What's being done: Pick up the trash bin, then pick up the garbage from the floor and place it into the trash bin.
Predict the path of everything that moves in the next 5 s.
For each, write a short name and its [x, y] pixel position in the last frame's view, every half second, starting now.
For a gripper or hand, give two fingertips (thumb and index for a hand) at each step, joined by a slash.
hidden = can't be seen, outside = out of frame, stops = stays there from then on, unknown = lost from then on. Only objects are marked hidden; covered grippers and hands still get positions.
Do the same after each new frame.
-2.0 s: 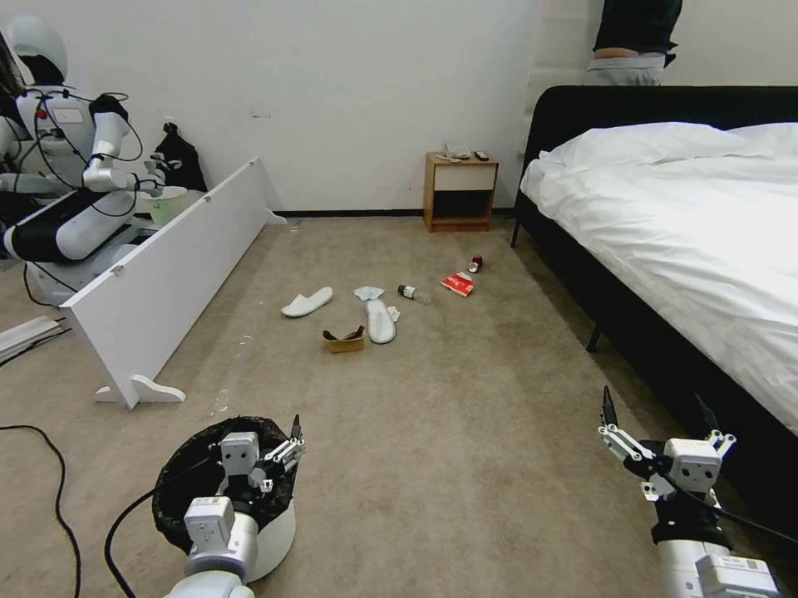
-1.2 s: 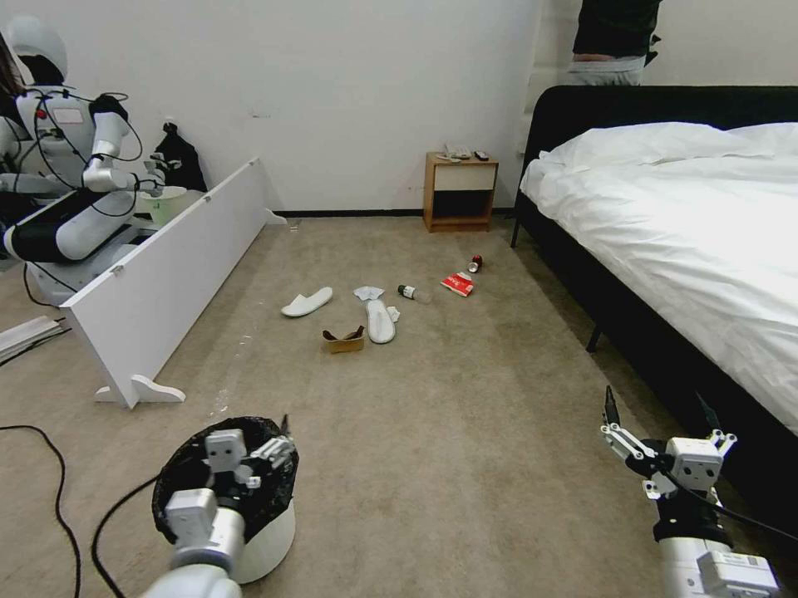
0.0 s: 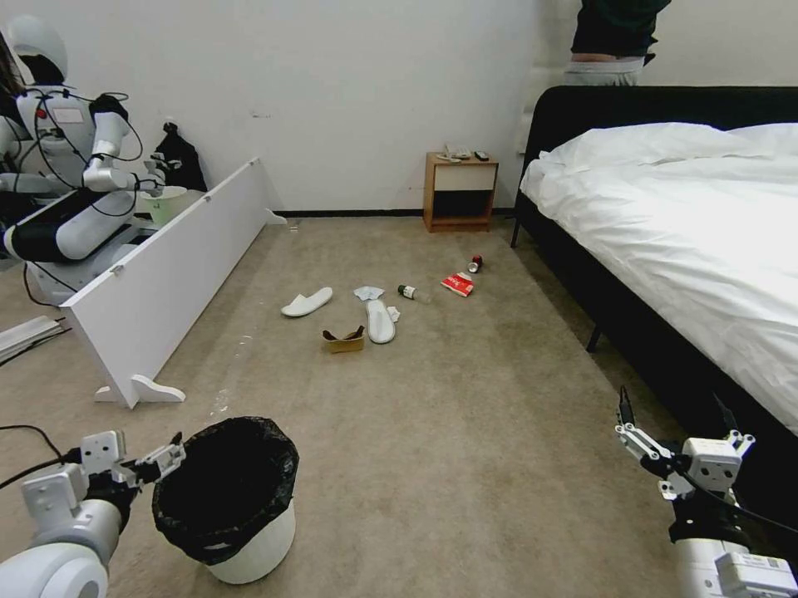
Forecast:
trash bin with black liner: [229, 500] [229, 500] [229, 500] [229, 500] [225, 501] [222, 502] [227, 504] [234, 505] [241, 497] [244, 482] [240, 464]
hand on the left: outside outside outside [552, 24]/[546, 35] outside outside outside outside outside outside [562, 6]/[557, 1]
robot's left gripper: [109, 449]/[178, 432] [121, 487]/[186, 468] [121, 500]/[184, 479] [132, 505]/[191, 483] [133, 517]/[190, 495] [136, 525]/[193, 502] [153, 522]/[190, 507] [172, 513]/[181, 509] [179, 509]/[181, 508] [180, 481]/[181, 480] [179, 463]/[180, 463]
robot's right gripper: [711, 399]/[625, 393] [715, 399]/[627, 393] [711, 401]/[625, 394] [710, 401]/[625, 393] [710, 404]/[626, 396] [710, 404]/[626, 396] [711, 403]/[627, 395] [714, 402]/[628, 394] [720, 404]/[632, 396] [731, 404]/[641, 397] [744, 409]/[651, 401]

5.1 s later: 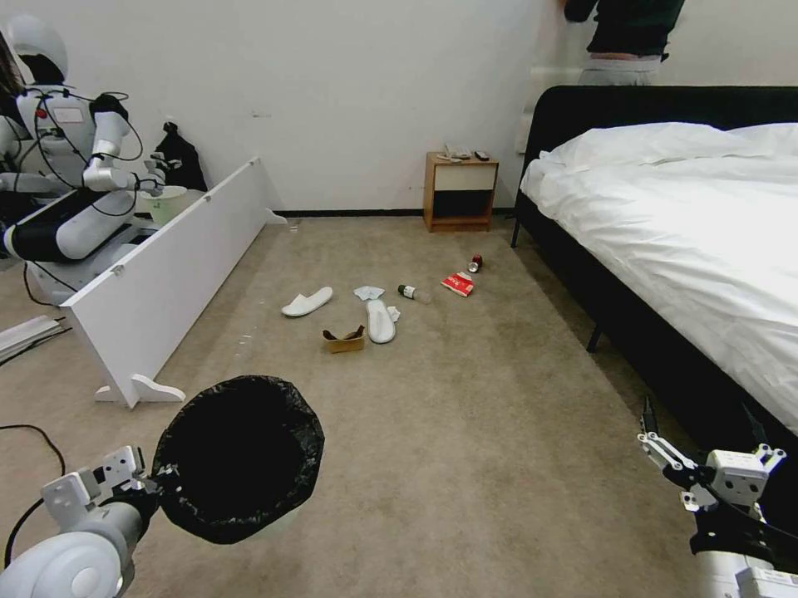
trash bin with black liner: [239, 461] [227, 473] [223, 480] [226, 476] stops
white slipper: [380, 320] [380, 320] [380, 331] [380, 346] [379, 363] [377, 387] [375, 414] [375, 432] [375, 440] [380, 440] [392, 440]
hand on the right: outside outside [686, 31]/[690, 40] [758, 21]/[766, 26] outside outside outside outside outside outside outside
robot's left gripper: [177, 464]/[178, 464] [163, 473]/[164, 473] [156, 480]/[157, 479] [158, 479]/[159, 478] [159, 476]/[160, 475] stops
robot's right gripper: [742, 410]/[650, 402] [742, 413]/[650, 404] [737, 414]/[647, 405] [732, 413]/[643, 405] [732, 411]/[642, 404] [728, 412]/[639, 404] [724, 412]/[637, 405] [718, 410]/[633, 404] stops

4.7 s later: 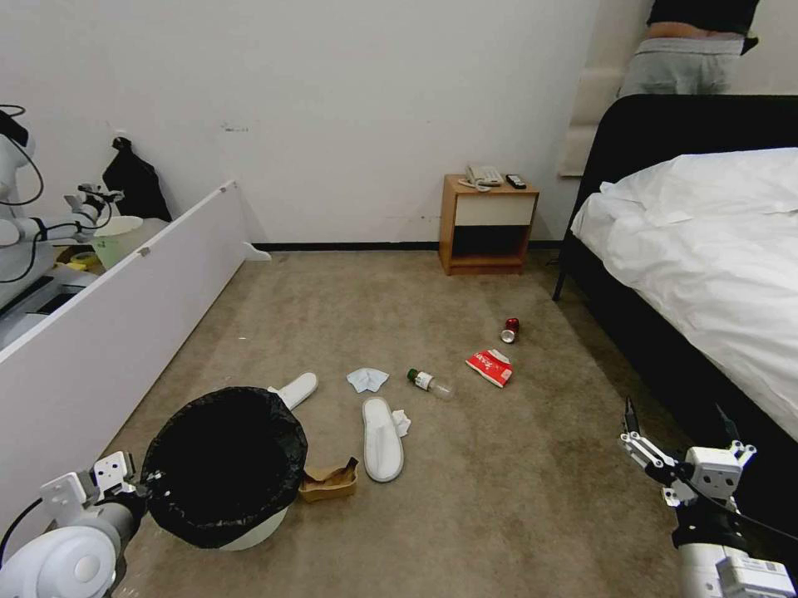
trash bin with black liner: [227, 470] [228, 471] [227, 472] [224, 473] [224, 475] [226, 475] [227, 476] [231, 478] [232, 484] [229, 490] [227, 493]
white slipper: [383, 440] [398, 440] [418, 440] [424, 441] [425, 451] [427, 461] [429, 471] stops
robot's left gripper: [163, 473]/[164, 473] [163, 474]/[164, 474] [163, 475]/[164, 474] [159, 476]/[161, 476] [159, 477]/[160, 476] [160, 478]/[161, 477] [163, 478]/[164, 477] [166, 481]/[167, 481] [169, 485]/[170, 485] [162, 493]/[163, 492] [160, 496]/[161, 495]
robot's right gripper: [715, 410]/[631, 403] [716, 411]/[631, 404] [716, 411]/[632, 404] [718, 410]/[633, 404] [716, 412]/[632, 406] [713, 414]/[629, 408] [711, 414]/[628, 409] [735, 427]/[653, 420] [682, 415]/[617, 431] [622, 494]/[575, 521] [582, 501]/[540, 526]

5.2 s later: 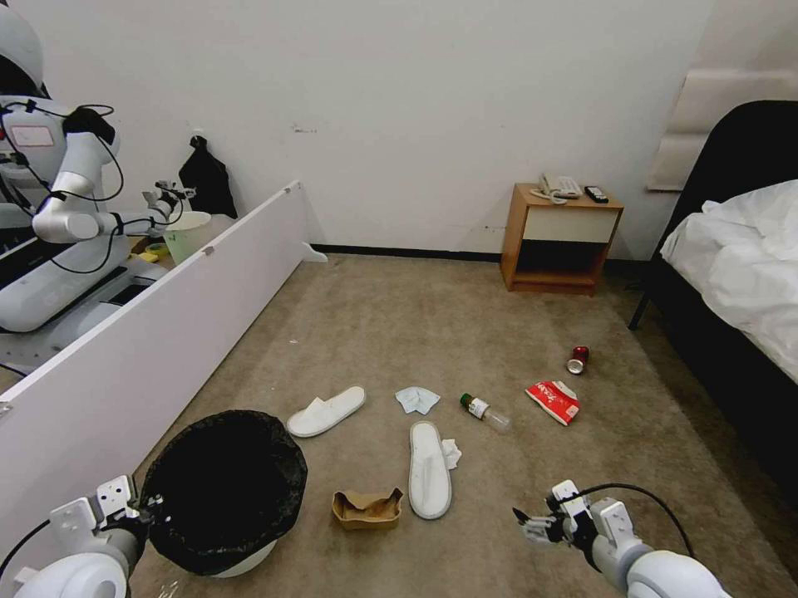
hand on the left: outside [776, 95]/[771, 87] outside [766, 85]/[758, 75] outside [646, 202]/[636, 209] [647, 202]/[639, 208] [648, 201]/[640, 207] [642, 214]/[632, 223] [646, 247]/[635, 257] outside
robot's right gripper: [565, 495]/[522, 517] [526, 467]/[482, 484] [493, 487]/[451, 498] [484, 483]/[444, 492] [450, 465]/[410, 475] [433, 463]/[394, 471] [449, 470]/[410, 478] [455, 476]/[416, 482] stops

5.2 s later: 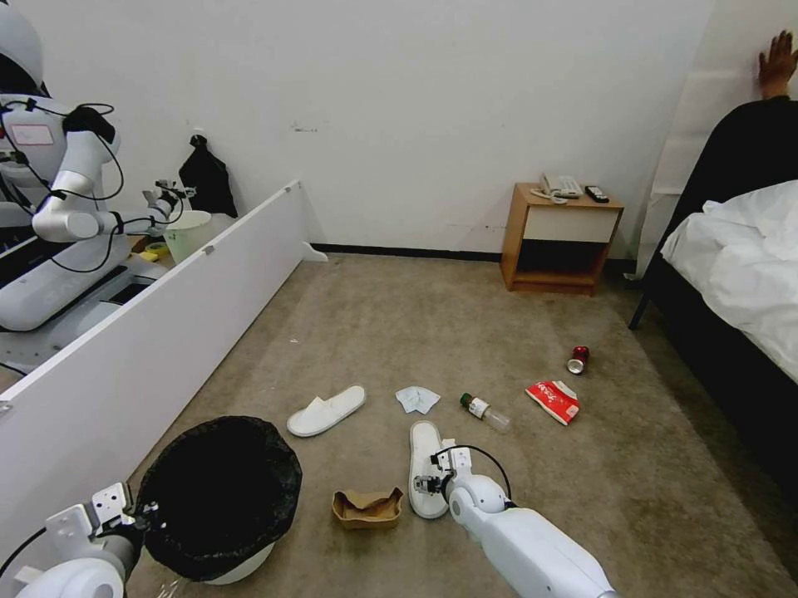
trash bin with black liner: [221, 500] [222, 501] [225, 503] [228, 505] [231, 505] [233, 505] [231, 506] [231, 506] [232, 507] [235, 505] [240, 500]
white slipper: [429, 471] [429, 471] [428, 470] [427, 470] [428, 471] [432, 473] [435, 467] [446, 453] [463, 442] [480, 424] [496, 404]
hand on the left: outside outside outside outside outside [769, 50]/[755, 43] [732, 77]/[720, 79] [671, 177]/[656, 188] outside outside outside
robot's left gripper: [154, 505]/[156, 504] [155, 506]/[156, 505] [158, 506]/[159, 505] [161, 511]/[163, 510] [164, 510]/[165, 510] [168, 510]/[169, 510] [166, 512]/[167, 511] [165, 511]/[167, 511] [167, 512]/[168, 511] [171, 508]/[172, 508] [174, 507]/[176, 506]
robot's right gripper: [454, 476]/[417, 480] [444, 476]/[426, 479] [437, 480]/[431, 481] [429, 476]/[424, 476] [431, 482]/[427, 483] [434, 491]/[434, 491] [437, 486]/[437, 486] [448, 468]/[448, 468] [467, 458]/[467, 458] [488, 444]/[487, 444] [496, 428]/[496, 428]

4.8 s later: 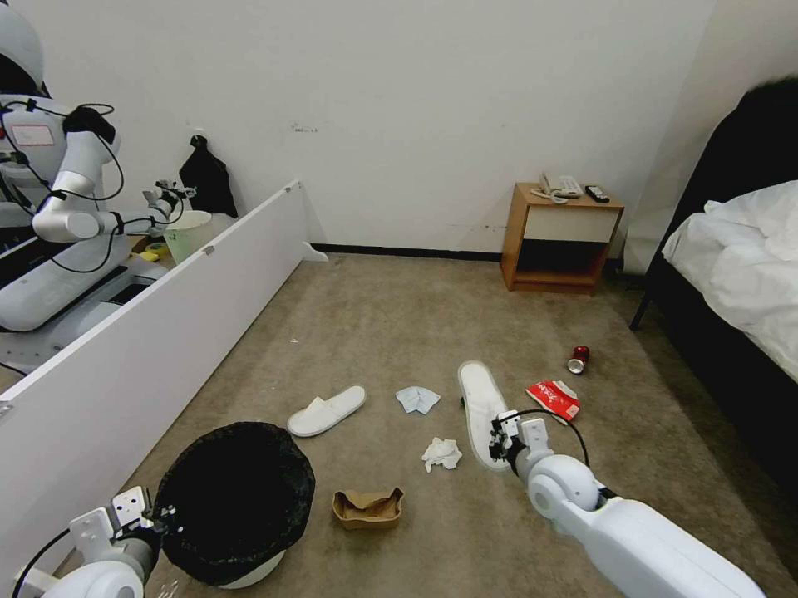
trash bin with black liner: [236, 505] [246, 493] [273, 472] [290, 469] [295, 473] [295, 471] stops
white slipper: [486, 416] [510, 386] [460, 270] [374, 222] [267, 261] [243, 324] [257, 368] [260, 389] [263, 410] [284, 482] [287, 478]
hand on the left: outside outside outside outside outside [681, 135]/[665, 145] [672, 160]/[656, 170] [656, 203]/[642, 211] [641, 245]/[628, 253] [652, 212]/[640, 218] [662, 209]/[655, 217]
robot's left gripper: [171, 508]/[172, 508] [182, 496]/[183, 496] [207, 465]/[208, 465] [233, 468]/[234, 467] [237, 469]/[238, 469] [238, 463]/[239, 463] [233, 458]/[234, 458] stops
robot's right gripper: [492, 436]/[492, 436] [518, 409]/[518, 409] [504, 327]/[504, 327] [375, 247]/[375, 247] [286, 281]/[286, 281] [269, 368]/[268, 368] [291, 407]/[291, 408] [290, 431]/[290, 431] [291, 441]/[291, 441] [304, 417]/[285, 442] [314, 389]/[279, 432]

